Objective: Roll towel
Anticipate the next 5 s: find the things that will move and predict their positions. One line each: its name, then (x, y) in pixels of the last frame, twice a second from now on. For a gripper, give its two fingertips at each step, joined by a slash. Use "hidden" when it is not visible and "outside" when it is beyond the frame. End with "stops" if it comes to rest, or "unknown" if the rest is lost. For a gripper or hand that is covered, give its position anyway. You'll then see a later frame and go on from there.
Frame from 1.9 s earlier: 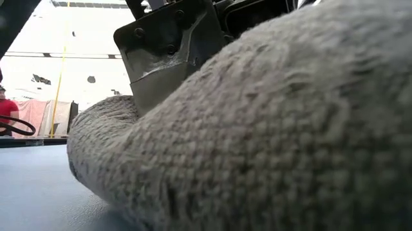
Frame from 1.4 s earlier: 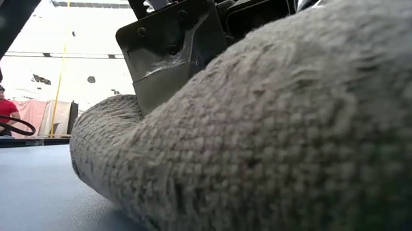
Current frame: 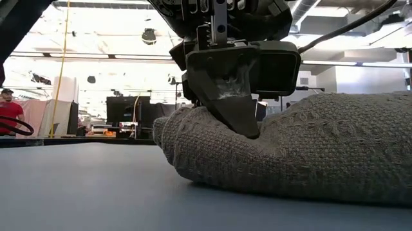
grey woven towel: (306, 151) (310, 135) (315, 114) (328, 145) (350, 144) (360, 145) (368, 146) (362, 147) (357, 146) (322, 141) (267, 130)
left gripper: (254, 137)/(251, 133) (250, 110)/(244, 109) (245, 72)/(235, 76) (211, 90)/(239, 74) (318, 79)/(315, 71) (308, 172)/(328, 131) (341, 180)/(341, 139) (341, 147)/(341, 116) (338, 159)/(335, 132) (265, 149)/(280, 130) (134, 115)/(167, 109)

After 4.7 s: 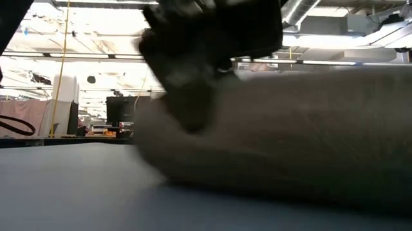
grey woven towel: (290, 138) (252, 125) (268, 137) (281, 145) (290, 148) (298, 151) (306, 154) (306, 155) (299, 160) (214, 163) (119, 150)
left gripper: (194, 133)/(229, 119) (94, 102)/(127, 103) (143, 116)/(168, 115) (184, 105)/(204, 106) (200, 112)/(216, 112) (211, 126)/(225, 125) (222, 140)/(234, 137) (221, 143)/(234, 139) (237, 141)/(243, 138) (164, 142)/(172, 138) outside
right gripper: outside outside outside outside outside outside outside outside outside (306, 140)/(322, 144) (202, 136)/(214, 140)

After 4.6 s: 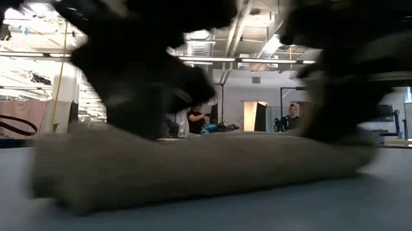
grey woven towel: (196, 164) (100, 147) (95, 147) (80, 144) (63, 142) (59, 142) (43, 141) stops
left gripper: (149, 142)/(158, 139) outside (97, 126)/(104, 123) (92, 144)/(100, 141) (42, 103)/(48, 101) (65, 118)/(72, 116) (37, 133)/(45, 130) (80, 91)/(84, 89) (127, 47)/(123, 50) (118, 51)/(100, 67) (112, 63)/(87, 84)
right gripper: (306, 140)/(322, 144) (176, 135)/(187, 139) (228, 55)/(233, 58) outside outside outside outside outside outside (305, 78)/(340, 92) (305, 82)/(340, 97)

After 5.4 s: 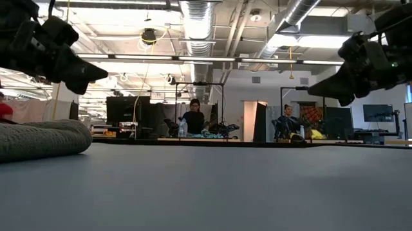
right gripper: (308, 91)/(342, 106) (310, 101)/(348, 110) stops

